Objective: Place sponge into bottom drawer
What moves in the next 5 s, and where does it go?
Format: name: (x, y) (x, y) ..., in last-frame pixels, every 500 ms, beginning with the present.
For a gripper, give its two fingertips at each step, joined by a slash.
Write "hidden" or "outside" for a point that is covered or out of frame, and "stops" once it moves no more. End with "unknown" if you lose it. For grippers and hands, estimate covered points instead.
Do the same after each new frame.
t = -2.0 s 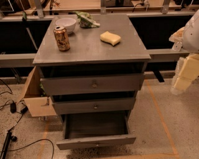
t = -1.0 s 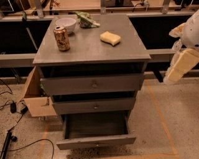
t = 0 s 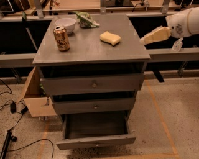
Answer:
robot gripper: (141, 41)/(156, 30) (133, 40)/(146, 29) (125, 39)/(137, 30) (117, 39)/(128, 31) (111, 43)/(123, 34) (107, 46)/(119, 36) (104, 46)/(117, 36) (106, 45)/(115, 36) stops

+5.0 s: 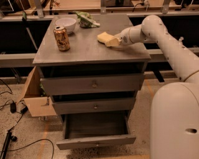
yellow sponge: (108, 39) (108, 39) (108, 39) (108, 39) (108, 39) (108, 39) (108, 39) (108, 39) (108, 39) (104, 20) (103, 7)
robot gripper: (106, 44)/(114, 36) (106, 44)/(114, 36) (106, 44)/(114, 36) (106, 44)/(114, 36) (106, 44)/(114, 36) (106, 44)/(114, 36) (106, 44)/(114, 36) (106, 44)/(114, 36) (106, 44)/(114, 36) (102, 28)/(111, 16) (101, 15)/(110, 3)

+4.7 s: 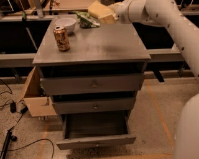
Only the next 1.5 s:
yellow sponge: (101, 11) (103, 5) (106, 5) (112, 31)
robot gripper: (100, 20)/(109, 7) (102, 13)/(110, 2) (103, 13)/(113, 2) (100, 25)/(113, 15)

